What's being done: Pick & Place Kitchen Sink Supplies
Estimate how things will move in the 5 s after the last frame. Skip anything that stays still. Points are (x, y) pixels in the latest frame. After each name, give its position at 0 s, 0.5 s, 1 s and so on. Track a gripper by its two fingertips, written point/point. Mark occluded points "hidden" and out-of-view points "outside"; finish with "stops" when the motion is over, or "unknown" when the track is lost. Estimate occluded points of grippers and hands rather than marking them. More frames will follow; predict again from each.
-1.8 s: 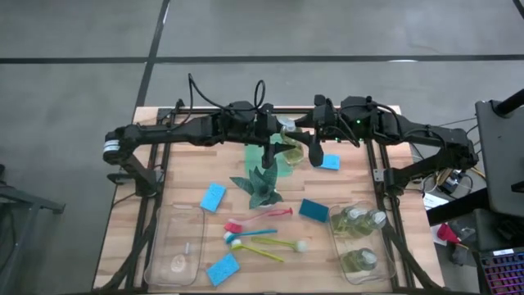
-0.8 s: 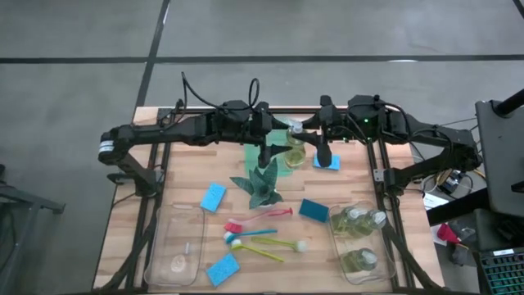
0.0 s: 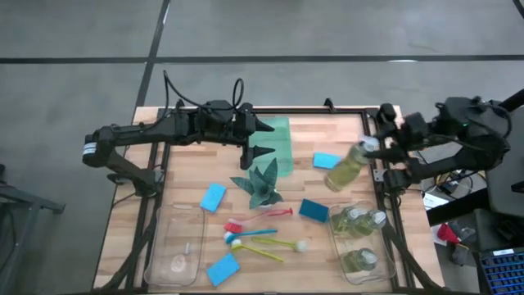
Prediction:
green liquid bottle: (350, 166) (398, 201) (414, 221) (410, 234) (403, 254) (393, 271) (379, 272) (366, 268) (367, 263) (370, 260) (368, 258)
green liquid bottle: (359, 261) (359, 261) (359, 261) (359, 261) (359, 261) (357, 260) (353, 256) (351, 251) stops
robot's left gripper: (272, 129)/(274, 148) (273, 130)/(274, 148) (272, 129)/(275, 147) (272, 128)/(275, 146) (272, 129)/(274, 148) (273, 129)/(276, 147) (274, 132)/(276, 150) (274, 132)/(276, 150) (274, 132)/(276, 150) (274, 132)/(276, 151) (268, 142)/(270, 160)
robot's right gripper: (363, 156)/(360, 148) (421, 191)/(412, 185) (439, 208)/(428, 204) (437, 225)/(426, 222) (429, 251)/(419, 247) (420, 283)/(411, 278) (394, 282)/(387, 276) (375, 277)/(369, 270) (372, 277)/(364, 266) (379, 275)/(368, 263) (374, 256)/(367, 242)

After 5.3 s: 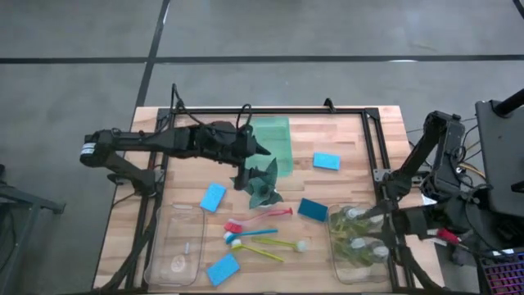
robot's left gripper: (269, 154)/(269, 173) (267, 182)/(264, 204) (260, 204)/(257, 225) (260, 210)/(256, 231) (254, 218)/(249, 238) (252, 228)/(249, 247) (253, 234)/(251, 252) (250, 241)/(248, 258) (249, 241)/(248, 257) (247, 245)/(246, 252) (248, 247)/(248, 248)
robot's right gripper: (359, 235)/(356, 221) (323, 222)/(322, 210) (308, 217)/(309, 207) (302, 201)/(303, 193) (300, 198)/(301, 190) (295, 202)/(296, 195) (291, 206)/(291, 198) stops

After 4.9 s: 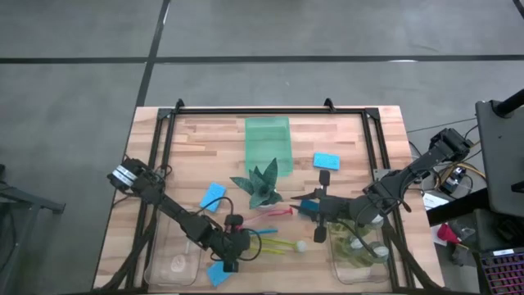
lime green dish brush: (256, 248) (241, 249) (226, 250) (201, 234) (189, 234) (181, 233) (178, 234) (181, 237) (183, 245) stops
robot's left gripper: (247, 247)/(247, 248) (250, 250)/(250, 251) (228, 260)/(228, 260) (191, 243)/(191, 244) (176, 245)/(176, 246) (167, 244)/(168, 245) (167, 245)/(168, 246) (170, 248)/(171, 250) (174, 249)/(177, 252) (180, 246)/(182, 249) (209, 229)/(210, 235)

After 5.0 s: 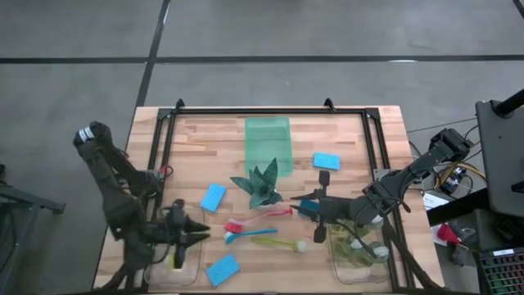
lime green dish brush: (282, 243) (282, 243) (282, 243) (282, 243) (282, 243) (282, 243) (282, 243) (282, 243) (281, 243) (279, 245) (271, 252)
robot's left gripper: (209, 229)/(210, 235) (240, 232)/(241, 240) (269, 231)/(268, 244) (274, 237)/(273, 250) (264, 242)/(263, 255) (272, 244)/(272, 256) (284, 236)/(284, 247) (284, 238)/(283, 248) (281, 238)/(281, 248) (281, 239)/(281, 243) (282, 248)/(281, 252)

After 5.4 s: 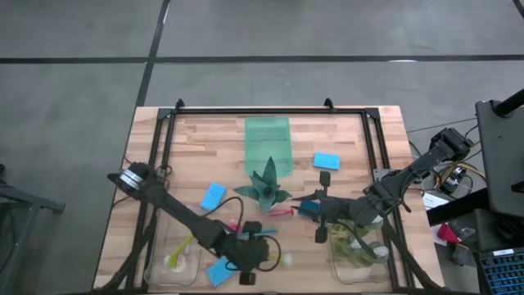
lime green dish brush: (264, 257) (226, 247) (188, 238) (175, 235) (178, 237) (181, 240) (182, 241) (182, 241) (180, 238) stops
robot's left gripper: (268, 256)/(267, 260) (233, 251)/(233, 255) (188, 228)/(189, 232) (176, 224)/(178, 227) (186, 237)/(187, 239) (199, 234)/(199, 236) (229, 233)/(231, 243) (251, 231)/(252, 244) (254, 225)/(255, 236) (253, 229)/(253, 237) (253, 235)/(253, 237)

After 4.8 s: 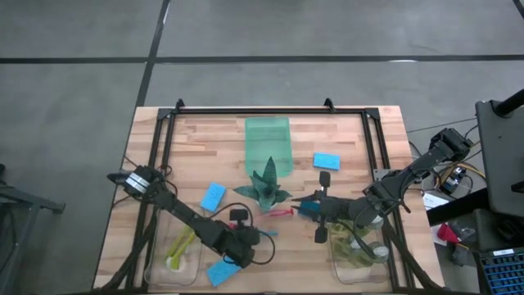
blue dish brush: (249, 237) (249, 245) (223, 247) (181, 236) (188, 243) (194, 249) stops
robot's left gripper: (253, 235)/(253, 236) (253, 244)/(253, 244) (227, 248)/(227, 249) (187, 234)/(188, 234) (186, 232)/(186, 232) (204, 226)/(204, 227) (233, 214)/(237, 227) (245, 212)/(248, 223) (250, 214)/(254, 224) (251, 220)/(253, 224) (253, 227)/(254, 231)

